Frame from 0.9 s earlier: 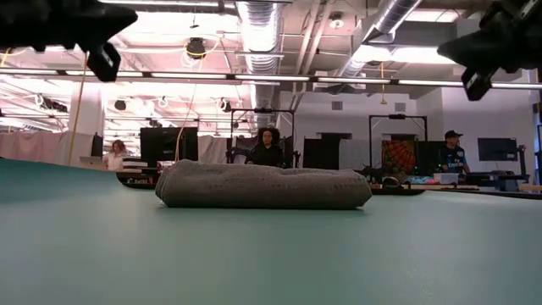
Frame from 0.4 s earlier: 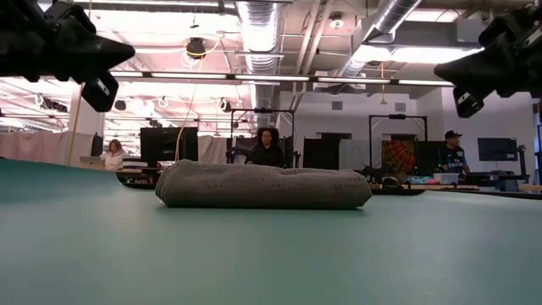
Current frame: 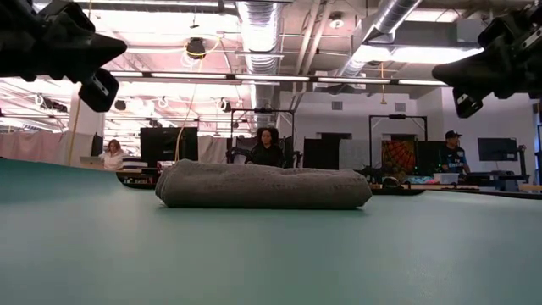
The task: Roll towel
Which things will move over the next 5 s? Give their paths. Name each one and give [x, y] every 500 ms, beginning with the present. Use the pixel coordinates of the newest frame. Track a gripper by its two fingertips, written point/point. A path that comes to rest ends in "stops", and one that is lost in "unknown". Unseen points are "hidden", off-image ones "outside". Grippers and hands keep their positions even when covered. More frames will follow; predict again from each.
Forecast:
robot's left gripper: [125, 40]/[125, 40] [124, 57]/[124, 57] [120, 78]/[120, 78] stops

